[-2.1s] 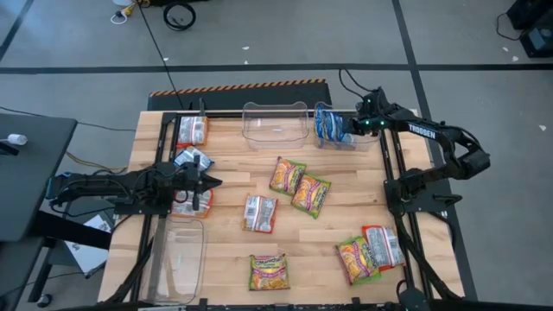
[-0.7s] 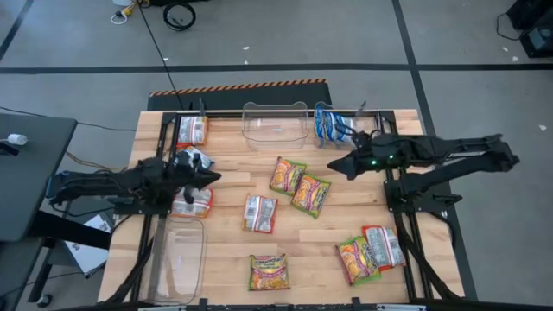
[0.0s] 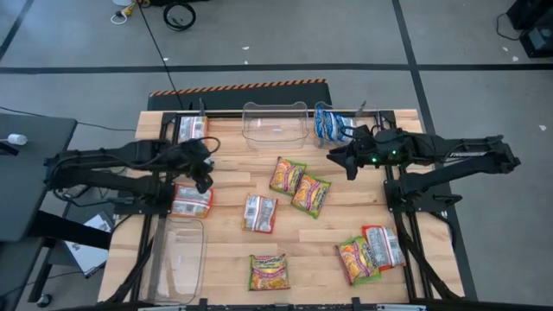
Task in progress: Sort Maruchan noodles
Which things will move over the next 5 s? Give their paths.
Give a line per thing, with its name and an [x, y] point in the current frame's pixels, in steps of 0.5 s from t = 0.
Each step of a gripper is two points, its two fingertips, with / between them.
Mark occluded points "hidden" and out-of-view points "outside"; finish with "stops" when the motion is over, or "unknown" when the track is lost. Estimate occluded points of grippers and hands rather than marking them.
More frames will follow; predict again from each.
blue noodle packet: hidden [194, 164] [194, 164] [194, 164] [194, 165] [208, 169] [222, 173] [235, 176] [261, 184] [305, 199] [324, 194]
robot's left gripper: [212, 169]/[213, 170] [210, 168]/[210, 169] [211, 168]/[214, 179] [201, 167]/[205, 181] [186, 168]/[191, 181] [233, 177]/[236, 187] [223, 181]/[225, 194] [229, 184]/[229, 188] [264, 187]/[264, 189] [296, 195]/[296, 196] [322, 197]/[321, 199]
robot's right gripper: [326, 157]/[329, 153] [328, 159]/[331, 151] [332, 155]/[336, 145] [336, 156]/[340, 147] [336, 158]/[340, 148] [336, 160]/[340, 151] [336, 161]/[340, 152] [336, 162]/[339, 151] [336, 162]/[339, 150] [336, 165]/[337, 152] [340, 167]/[340, 154]

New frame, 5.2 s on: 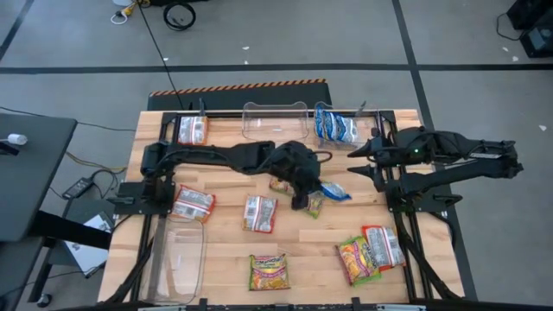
blue noodle packet: [332, 190] [327, 182] [327, 187] [327, 184] [328, 184] [329, 175] [349, 144] [368, 113] [359, 121] [356, 127] [356, 128]
robot's left gripper: [323, 187]/[323, 189] [325, 179]/[325, 181] [317, 175]/[318, 182] [264, 150]/[266, 160] [235, 118]/[241, 128] [223, 114]/[228, 125] [228, 112]/[233, 123] [243, 123]/[248, 134] [240, 130]/[244, 141] stops
robot's right gripper: [347, 170]/[347, 157] [344, 178]/[347, 166] [337, 181]/[340, 169] [325, 202]/[329, 191] [326, 195]/[330, 188] [330, 182]/[330, 182] [351, 143]/[351, 143] [369, 113]/[369, 113] [363, 119]/[363, 119] [364, 125]/[364, 125] [360, 123]/[366, 122]

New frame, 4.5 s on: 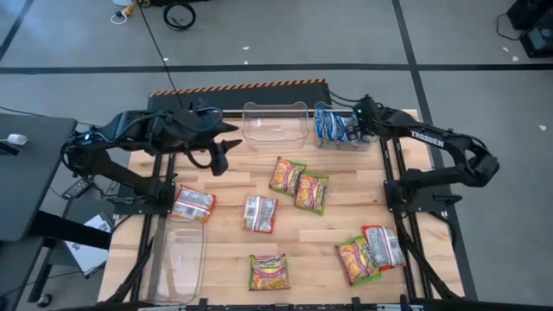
green and pink noodle packet: [311, 193] [311, 193] [311, 193] [311, 193] [311, 194] [310, 195] [320, 218] [324, 227] [316, 224] [302, 201] [280, 192]
robot's left gripper: [237, 127]/[242, 139] [237, 129]/[240, 141] [219, 138]/[220, 150] [235, 151]/[234, 163] [224, 150]/[224, 162] [211, 156]/[211, 166] [211, 155]/[211, 166] [220, 155]/[220, 166] [221, 148]/[220, 159] [231, 149]/[231, 159] [237, 171]/[236, 181]
robot's right gripper: [364, 125]/[364, 125] [360, 123]/[366, 122] [332, 137]/[337, 135] [305, 161]/[307, 158] [282, 192]/[285, 188] [304, 189]/[307, 185] [309, 220]/[312, 217] [329, 226]/[338, 223] [320, 220]/[325, 218] [309, 200]/[309, 200] [283, 185]/[283, 185]

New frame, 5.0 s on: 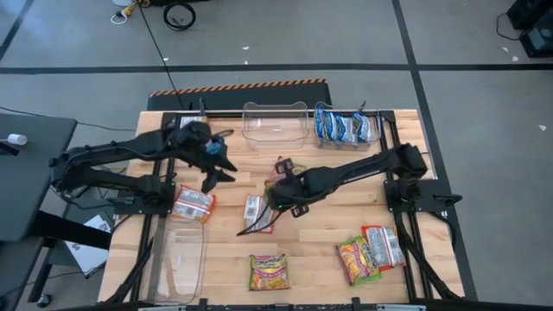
green and pink noodle packet: [280, 192] [274, 196] [269, 199] [273, 202] [272, 185] [263, 137] [255, 113] [250, 124] stops
robot's left gripper: [237, 171]/[236, 181] [238, 178]/[239, 190] [254, 175]/[258, 182] [255, 192]/[259, 199] [266, 192]/[266, 192] [256, 119]/[256, 120] [250, 115]/[251, 115] [247, 124]/[248, 124] [245, 130]/[249, 131] [245, 130]/[252, 133] [267, 175]/[268, 183]
robot's right gripper: [283, 185]/[283, 185] [269, 189]/[268, 187] [272, 214]/[275, 200] [279, 215]/[282, 200] [309, 191]/[316, 177] [309, 204]/[316, 192] [307, 213]/[314, 200] [309, 216]/[315, 203] [311, 222]/[317, 208] [311, 220]/[316, 206] [313, 228]/[316, 213]

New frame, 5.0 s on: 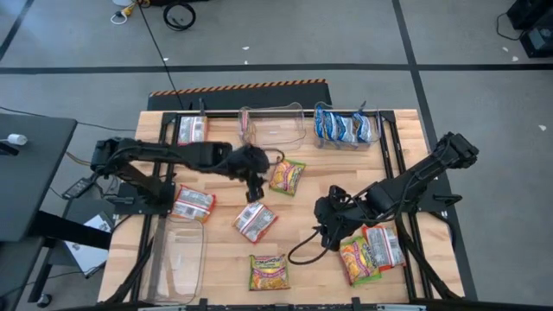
green and pink noodle packet: [287, 176] [287, 176] [287, 176] [287, 176] [287, 176] [287, 176] [286, 177] [280, 186] [280, 191] [281, 192] [280, 200]
red and white noodle packet: [256, 220] [256, 220] [256, 220] [254, 221] [252, 222] [250, 222] [250, 222] [249, 224] [249, 225] [249, 225] [245, 232]
robot's left gripper: [267, 175]/[268, 183] [277, 203]/[277, 212] [273, 202]/[274, 211] [268, 209]/[269, 217] [263, 206]/[264, 214] [266, 188]/[268, 196] [270, 169]/[275, 175] [270, 215]/[274, 220] [288, 187]/[290, 194] [272, 176]/[277, 182] [266, 209]/[269, 215]
robot's right gripper: [313, 228]/[316, 213] [331, 250]/[334, 239] [336, 275]/[340, 265] [335, 279]/[340, 268] [329, 272]/[334, 262] [325, 267]/[331, 258] [322, 265]/[328, 256] [322, 270]/[328, 261] [316, 258]/[323, 248] [310, 248]/[316, 239] [308, 249]/[314, 239]

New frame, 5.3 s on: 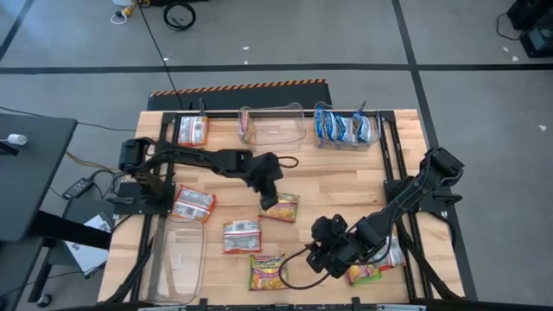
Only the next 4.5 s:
green and pink noodle packet: [279, 206] [279, 206] [276, 207] [275, 209] [274, 204] [267, 175] [260, 147] [255, 130] stops
robot's left gripper: [276, 192]/[278, 199] [281, 194]/[280, 206] [274, 191]/[276, 202] [271, 194]/[271, 205] [269, 196]/[269, 197] [265, 162]/[265, 163] [257, 118]/[259, 118] [246, 125]/[248, 125] [250, 133]/[253, 133] [250, 135]/[253, 136]
robot's right gripper: [306, 245]/[312, 236] [303, 244]/[310, 235] [304, 243]/[310, 234] [304, 244]/[310, 235] [303, 240]/[310, 231] [303, 240]/[310, 231] [300, 238]/[306, 229] [297, 234]/[301, 224] [322, 202]/[325, 191] [326, 193]/[329, 182]

